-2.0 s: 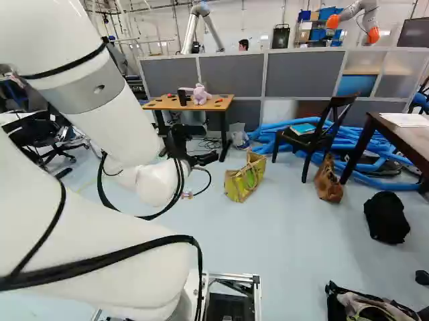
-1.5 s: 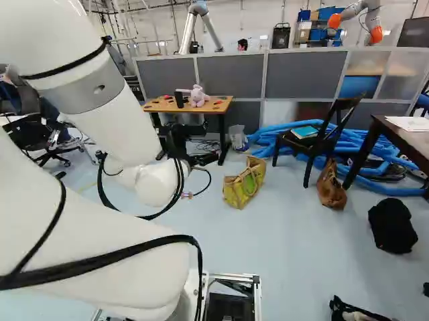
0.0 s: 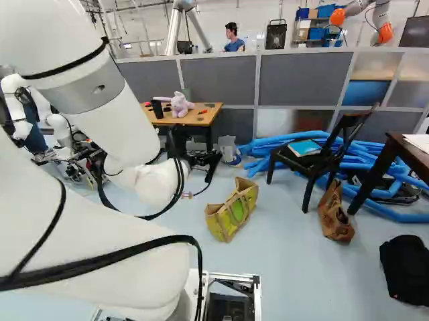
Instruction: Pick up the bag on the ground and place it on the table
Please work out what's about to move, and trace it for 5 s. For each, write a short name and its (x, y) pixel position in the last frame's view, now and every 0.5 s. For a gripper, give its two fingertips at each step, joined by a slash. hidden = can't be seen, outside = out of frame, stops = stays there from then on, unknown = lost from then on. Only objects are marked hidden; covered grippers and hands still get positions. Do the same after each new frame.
yellow-green tote bag: (233, 210) (226, 223) (221, 233) stops
black robot gripper: (218, 156)/(205, 148) (218, 156)/(205, 148) (218, 156)/(205, 148) (219, 155)/(206, 148) (223, 158)/(210, 151) (227, 166)/(212, 159) (230, 175)/(214, 168) (229, 184)/(213, 177) (230, 189)/(213, 181) (231, 192)/(214, 184) (232, 196)/(214, 188)

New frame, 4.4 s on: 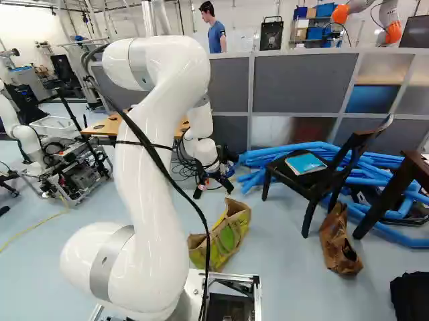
black robot gripper: (231, 191)/(214, 183) (232, 195)/(214, 187) (232, 199)/(214, 191) (232, 204)/(214, 196) (232, 209)/(215, 201) (233, 214)/(215, 206) (233, 218)/(216, 210) (233, 222)/(216, 214) (233, 225)/(216, 217) (233, 229)/(216, 221) (232, 233)/(217, 224)

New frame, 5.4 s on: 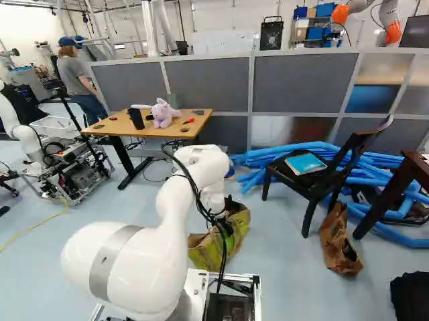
yellow-green tote bag: (220, 237) (220, 236) (220, 235) (221, 233) (220, 230) (219, 227) (219, 224) (219, 220) (219, 216) (218, 212) (217, 209)
black robot gripper: (229, 235)/(220, 229) (227, 233)/(221, 229) (225, 231)/(222, 229) (225, 228)/(222, 226) (224, 224)/(221, 222) (223, 220)/(221, 218) (223, 217)/(220, 215) (223, 213)/(220, 211) (223, 209)/(220, 207) (222, 205)/(220, 203) (222, 202)/(219, 200)

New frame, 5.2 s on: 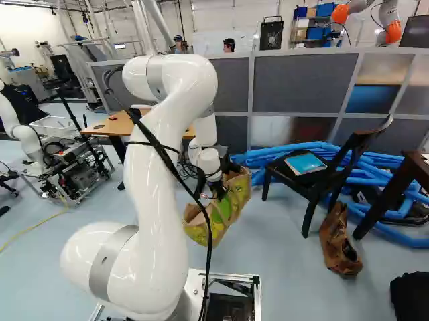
yellow-green tote bag: (217, 207) (217, 202) (217, 196) (216, 191) (216, 185) (215, 179) (213, 174) (210, 171) (209, 166) (207, 161) (206, 155)
black robot gripper: (222, 200)/(219, 198) (221, 196)/(219, 194) (221, 190)/(218, 188) (220, 185)/(217, 183) (219, 179)/(216, 177) (218, 173)/(215, 171) (216, 167)/(213, 165) (214, 163)/(211, 161) (214, 156)/(211, 154) (213, 149)/(211, 147) (213, 142)/(210, 140)

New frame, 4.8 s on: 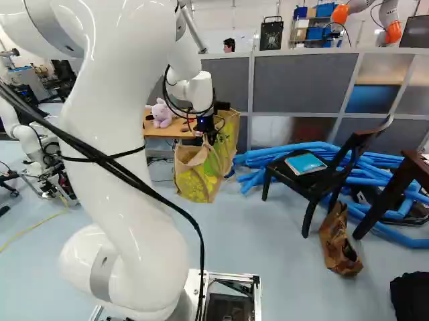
yellow-green tote bag: (206, 158) (206, 151) (205, 144) (205, 137) (205, 130) (204, 123) (204, 116) stops
black robot gripper: (213, 145)/(210, 143) (213, 137)/(210, 135) (213, 129)/(210, 127) (212, 121)/(210, 119) (212, 112)/(209, 110) (212, 103)/(209, 101) (211, 96)/(208, 93) stops

